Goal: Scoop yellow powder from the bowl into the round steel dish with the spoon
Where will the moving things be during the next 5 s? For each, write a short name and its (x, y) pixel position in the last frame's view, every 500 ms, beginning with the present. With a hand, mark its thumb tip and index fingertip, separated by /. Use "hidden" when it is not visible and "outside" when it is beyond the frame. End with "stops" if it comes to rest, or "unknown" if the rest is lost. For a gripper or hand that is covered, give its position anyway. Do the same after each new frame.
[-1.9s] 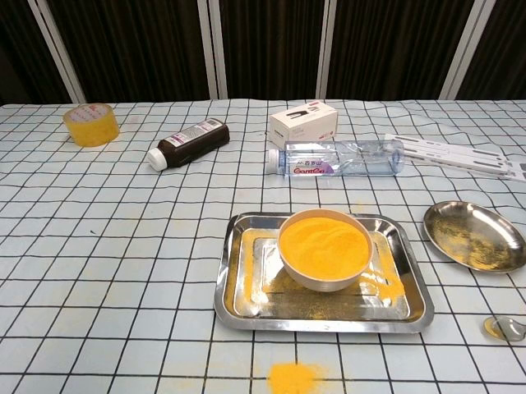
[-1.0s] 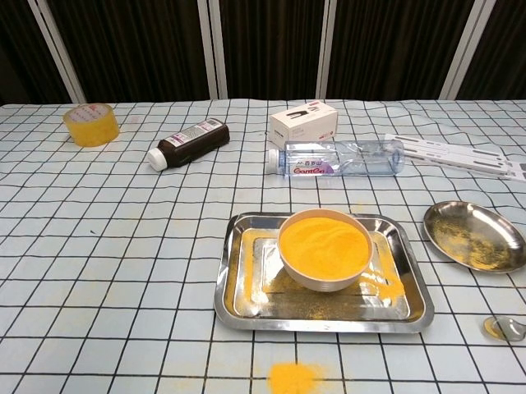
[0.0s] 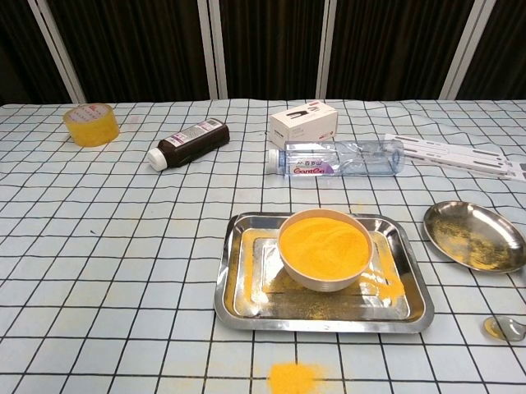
clear plastic spoon: (516, 330) (516, 330) (517, 332) (516, 336) (511, 285) (491, 227) (430, 227) (386, 229) (370, 237) (361, 245) (360, 247)
right robot hand: outside outside outside outside outside outside (470, 232)/(468, 222) (423, 229)/(422, 220) (407, 235)/(406, 227) (398, 238)/(388, 219) (411, 245)/(396, 224)

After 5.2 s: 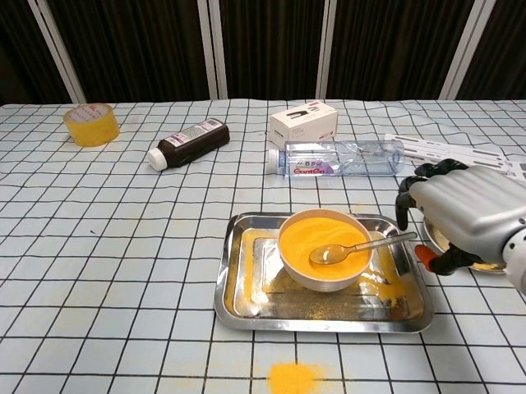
right robot hand: (417, 248)/(403, 229) (438, 260)/(421, 244) (431, 255)/(411, 234) (425, 257)/(403, 233) (421, 268)/(398, 245) (417, 267)/(396, 245) (404, 257)/(387, 241) (394, 259)/(382, 247) (389, 260)/(379, 250) (390, 256)/(378, 246) (389, 254)/(378, 244)

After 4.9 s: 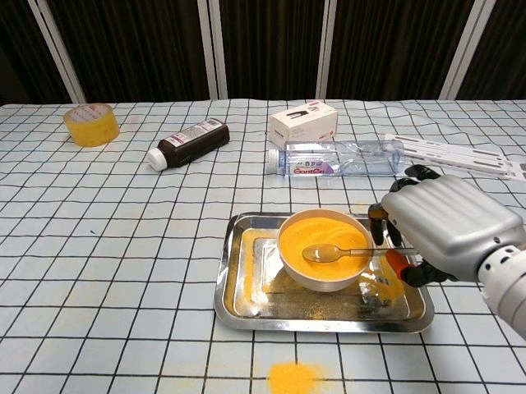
clear plastic spoon: (357, 252) (357, 252) (362, 262) (360, 248) (356, 236) (364, 217) (370, 221) (365, 230) (368, 224) (371, 221) (367, 228)
right robot hand: (390, 254)/(378, 244) (389, 259)/(379, 249) (391, 259)/(383, 254) (391, 252)/(384, 246) (388, 241)/(383, 234) (399, 215)/(392, 208) (400, 218)/(392, 209) (392, 224)/(383, 215) (393, 216)/(385, 208) (396, 215)/(388, 206) (388, 221)/(379, 212)

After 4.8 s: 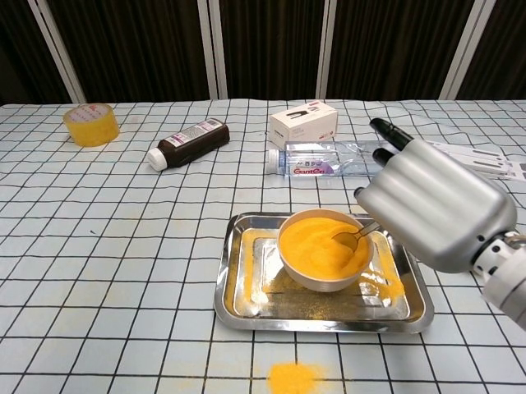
clear plastic spoon: (367, 229) (367, 227) (364, 230) (356, 227) (347, 224) (337, 224) (333, 230) (341, 232) (346, 229) (343, 231) (350, 232)
right robot hand: (390, 225)/(381, 216) (385, 214)/(376, 207) (375, 213)/(365, 205) (369, 209)/(360, 200) (362, 205)/(353, 194) (353, 206)/(344, 195) (349, 213)/(339, 202) (360, 216)/(351, 205) (366, 211)/(357, 202) (364, 212)/(354, 203) (374, 213)/(365, 205)

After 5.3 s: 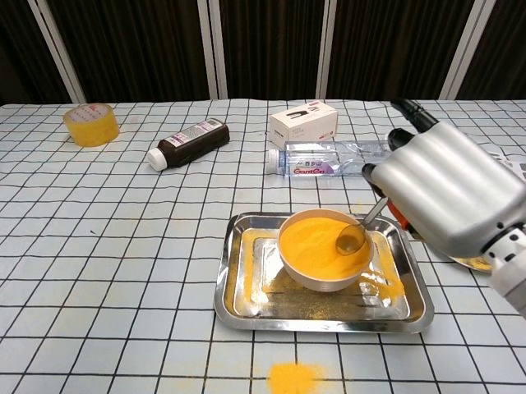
clear plastic spoon: (366, 222) (368, 210) (373, 210) (356, 224) (353, 211) (375, 184) (438, 178) (496, 212) (493, 226) (488, 236) (488, 236)
right robot hand: (390, 202)/(382, 195) (391, 188)/(384, 183) (395, 190)/(388, 184) (377, 203)/(370, 198) (374, 190)/(366, 184) (399, 163)/(390, 157) (426, 137)/(417, 133) outside outside outside outside

